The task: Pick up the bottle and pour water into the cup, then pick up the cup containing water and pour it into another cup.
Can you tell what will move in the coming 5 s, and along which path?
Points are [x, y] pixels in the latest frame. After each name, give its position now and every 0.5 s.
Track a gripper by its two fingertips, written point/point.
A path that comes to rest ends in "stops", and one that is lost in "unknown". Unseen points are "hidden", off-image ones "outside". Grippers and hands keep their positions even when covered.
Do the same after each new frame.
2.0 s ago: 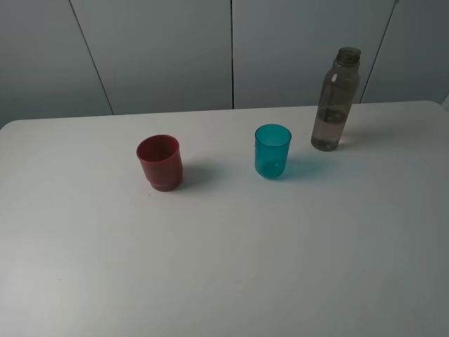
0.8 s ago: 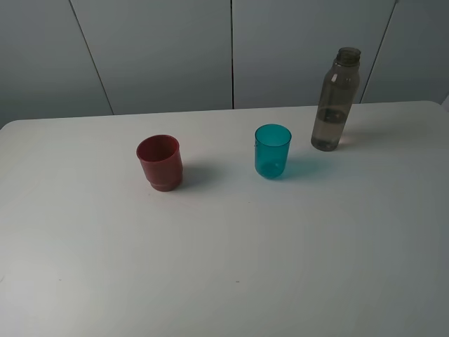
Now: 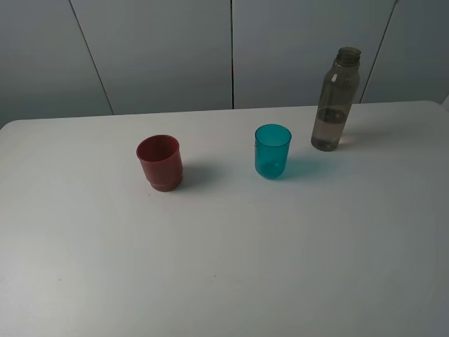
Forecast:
black robot gripper: outside outside outside [327, 143]/[362, 130] [320, 148]/[357, 136] [313, 142]/[352, 132] [310, 130]/[349, 122] [308, 124]/[346, 116] [305, 118]/[344, 111] [307, 112]/[346, 107] [311, 108]/[346, 105]

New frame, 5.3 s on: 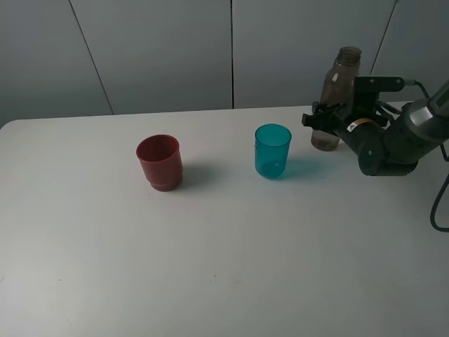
smoky transparent bottle: [335, 100] [333, 100] [332, 83] [329, 74] [323, 83] [323, 93] [325, 93] [327, 94] [327, 95] [330, 95] [333, 95]
black robot gripper: [313, 106]/[346, 104] [311, 106]/[344, 103] [312, 95]/[341, 84] [313, 91]/[336, 70] [314, 104]/[328, 71] [319, 116]/[325, 78] [322, 116]/[325, 78] [326, 116]/[326, 78] [329, 117]/[324, 78] [333, 116]/[324, 77] [338, 114]/[325, 76]

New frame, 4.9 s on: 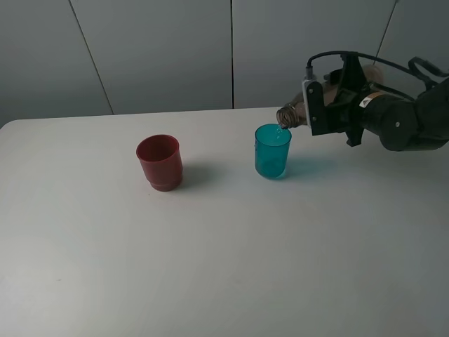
smoky transparent bottle: [333, 95] [334, 94] [334, 93] [334, 92] [332, 91] [331, 88] [328, 82] [324, 77] [338, 71] [355, 66] [369, 63]
black robot gripper: [337, 114]/[326, 76] [338, 114]/[325, 75] [339, 112]/[325, 73] [339, 110]/[323, 72] [339, 109]/[322, 72] [338, 106]/[319, 69] [336, 99]/[315, 63] [334, 93]/[311, 56] [336, 87]/[331, 60] [339, 81]/[355, 65] [341, 77]/[375, 72]

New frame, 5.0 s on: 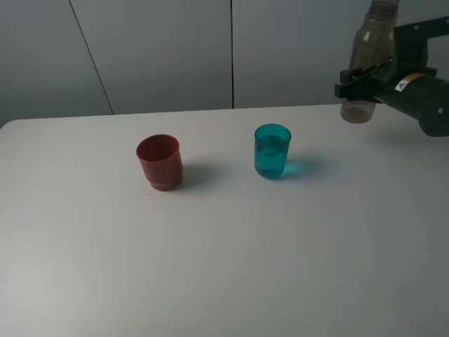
smoky transparent bottle: [370, 61] [346, 73] [328, 83] [324, 90] stops
black robot gripper: [342, 75]/[376, 70] [321, 85]/[353, 80] [305, 94]/[335, 88] [300, 101]/[334, 92] [299, 104]/[337, 92] [306, 115]/[344, 101] [300, 147]/[339, 124] [275, 185]/[305, 155] [262, 170]/[295, 144] [257, 163]/[288, 138] [247, 161]/[278, 134]

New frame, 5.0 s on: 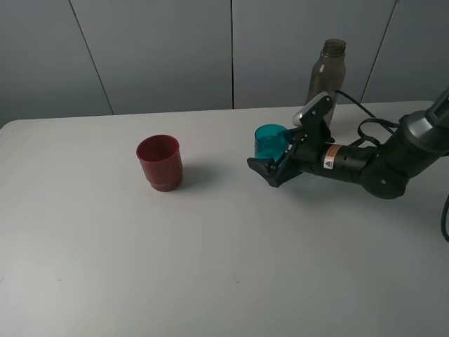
teal transparent cup: [272, 151] [272, 151] [272, 151] [272, 151] [272, 151] [272, 151] [270, 151] [268, 136] [260, 97] [225, 87] [187, 80]
black robot gripper: [247, 161]/[278, 134] [247, 158]/[277, 132] [246, 155]/[276, 132] [244, 156]/[275, 132] [242, 157]/[273, 133] [241, 158]/[272, 133] [245, 155]/[271, 135] [243, 141]/[270, 122] [233, 102]/[262, 87] [198, 92]/[227, 78] [161, 85]/[190, 72]

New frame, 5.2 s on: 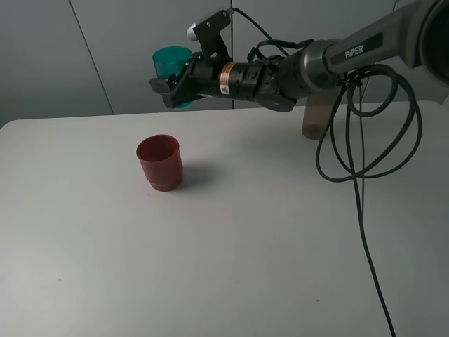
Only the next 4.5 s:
teal transparent cup: [175, 77] [172, 84] [168, 92] [168, 93] [168, 91] [168, 89] [168, 87] [167, 85] [163, 83] [159, 82]
black robot gripper: [149, 82]/[178, 70] [150, 97]/[176, 74] [151, 111]/[173, 78] [158, 115]/[169, 73] [164, 114]/[157, 72] [167, 112]/[152, 70] [169, 110]/[150, 66] [171, 108]/[148, 63] [172, 105]/[143, 61] [172, 102]/[138, 58]

